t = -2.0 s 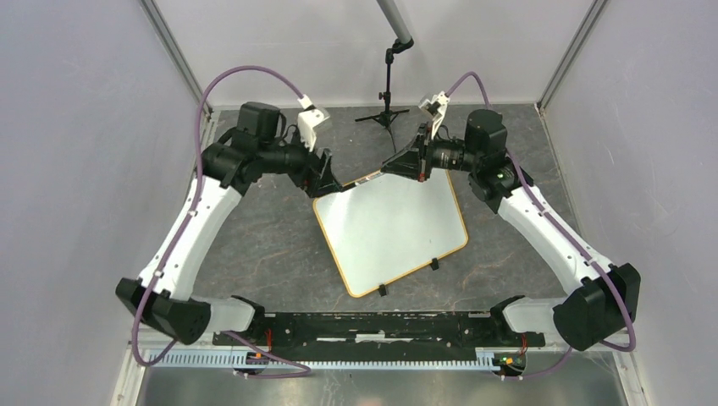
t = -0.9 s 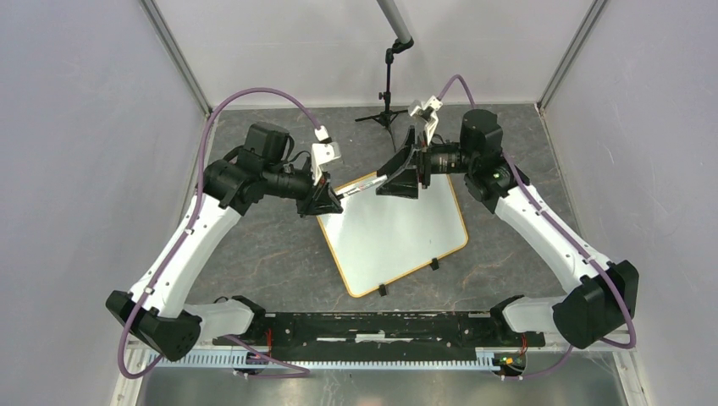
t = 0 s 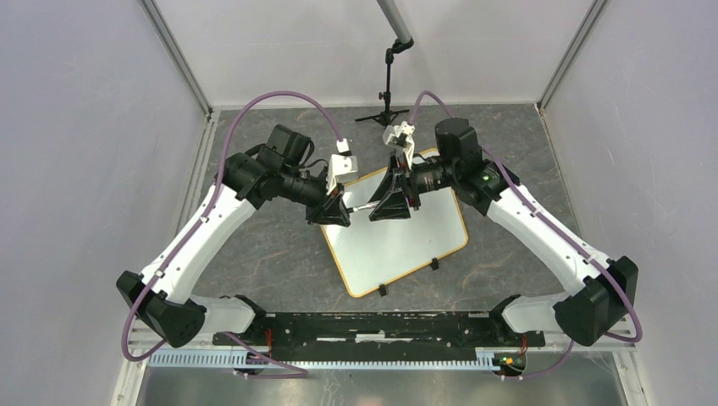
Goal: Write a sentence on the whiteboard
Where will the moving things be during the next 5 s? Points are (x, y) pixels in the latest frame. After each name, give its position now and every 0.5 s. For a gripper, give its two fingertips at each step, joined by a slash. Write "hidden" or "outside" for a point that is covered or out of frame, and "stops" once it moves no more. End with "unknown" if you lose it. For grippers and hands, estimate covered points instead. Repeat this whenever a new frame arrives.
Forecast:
white marker pen: (369, 205) (370, 206) (371, 206) (404, 164) (415, 178) (418, 193) (418, 199) (415, 199) (405, 200) (390, 202) (374, 208)
black marker cap: (344, 211) (344, 212) (346, 211) (310, 206) (266, 210) (260, 239) (260, 245) stops
robot's left gripper: (350, 220)/(351, 222) (351, 222)/(351, 225) (349, 219)/(349, 222) (313, 213)/(314, 215) (267, 216)/(269, 217) (258, 242)/(260, 243) (255, 246)/(261, 248) (252, 243)/(269, 251) (257, 201)/(283, 213) (289, 195)/(307, 201) (318, 202)/(326, 207)
robot's right gripper: (369, 216)/(368, 204) (363, 213)/(363, 207) (364, 205)/(364, 204) (405, 163)/(405, 161) (418, 178)/(419, 176) (421, 197)/(421, 195) (417, 198)/(418, 196) (416, 199)/(416, 198) (404, 197)/(405, 195) (386, 201)/(387, 199) (363, 214)/(363, 212)

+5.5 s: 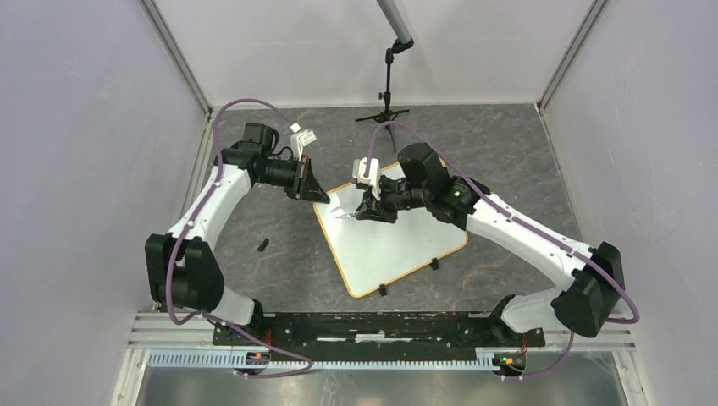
white marker pen: (359, 214) (352, 213) (347, 212) (348, 208) (356, 198) (358, 198) (355, 200) (355, 201) (356, 206) (359, 208) (362, 209)
robot's right gripper: (357, 214)/(357, 211) (347, 208)/(347, 206) (344, 212)/(345, 209) (346, 209)/(347, 206) (357, 197)/(358, 194) (357, 199)/(358, 197) (352, 201)/(353, 199) (353, 202)/(354, 200) (354, 206)/(355, 203) (360, 227)/(360, 225) (362, 210)/(362, 208)

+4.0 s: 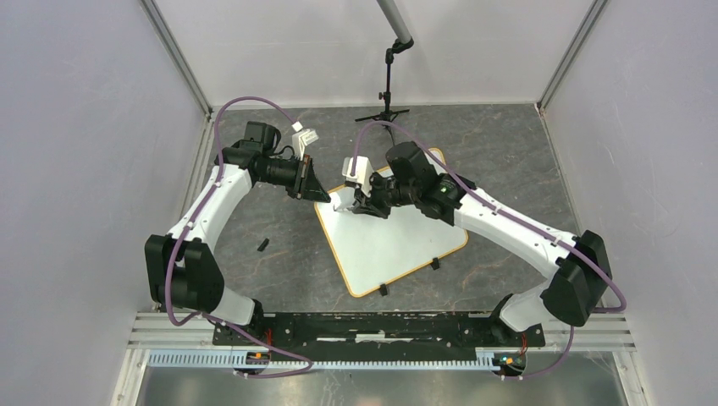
white marker pen: (356, 206) (359, 208) (362, 209) (364, 211) (365, 214) (367, 214) (367, 210) (364, 209) (365, 210) stops
robot's right gripper: (354, 207)/(355, 204) (360, 227)/(360, 225) (362, 210)/(362, 208) (361, 211)/(361, 209) (363, 217)/(363, 215) (366, 215)/(367, 213) (365, 210)/(366, 207) stops

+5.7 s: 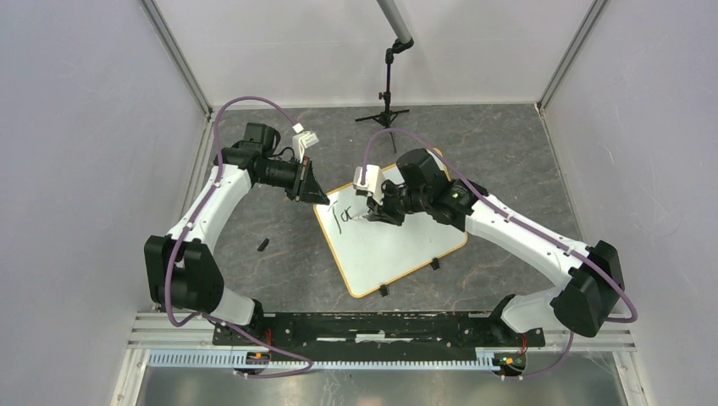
white marker pen: (370, 215) (372, 209) (373, 202) (375, 204) (377, 211) (379, 202) stops
robot's right gripper: (369, 214)/(370, 212) (370, 198)/(370, 196) (369, 191)/(369, 189) (371, 210)/(372, 208) (376, 212)/(377, 210) (377, 203)/(377, 200) (379, 200)/(379, 198) (374, 202)/(375, 200) stops

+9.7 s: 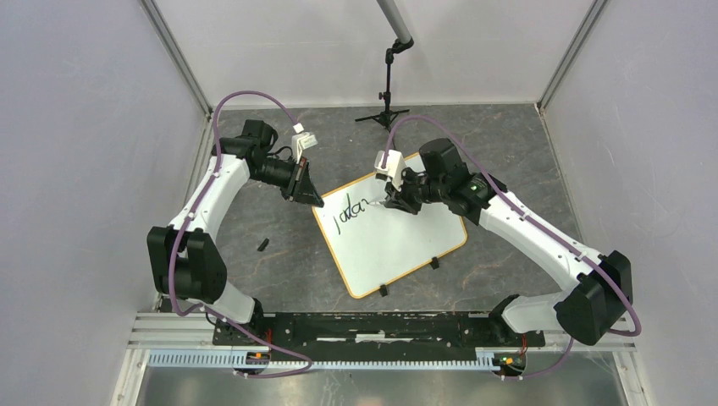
white marker pen: (387, 202) (386, 195) (386, 192) (389, 201) (391, 220) (382, 209) (392, 192) (393, 185) (391, 184) (390, 186) (389, 198)
robot's right gripper: (386, 202)/(387, 200) (385, 195)/(385, 193) (385, 191)/(386, 188) (389, 200)/(389, 198) (388, 220)/(389, 217) (379, 209)/(379, 207) (391, 191)/(391, 189) (393, 180)/(394, 178) (389, 184)/(390, 182) (388, 185)/(389, 183) (385, 203)/(385, 201)

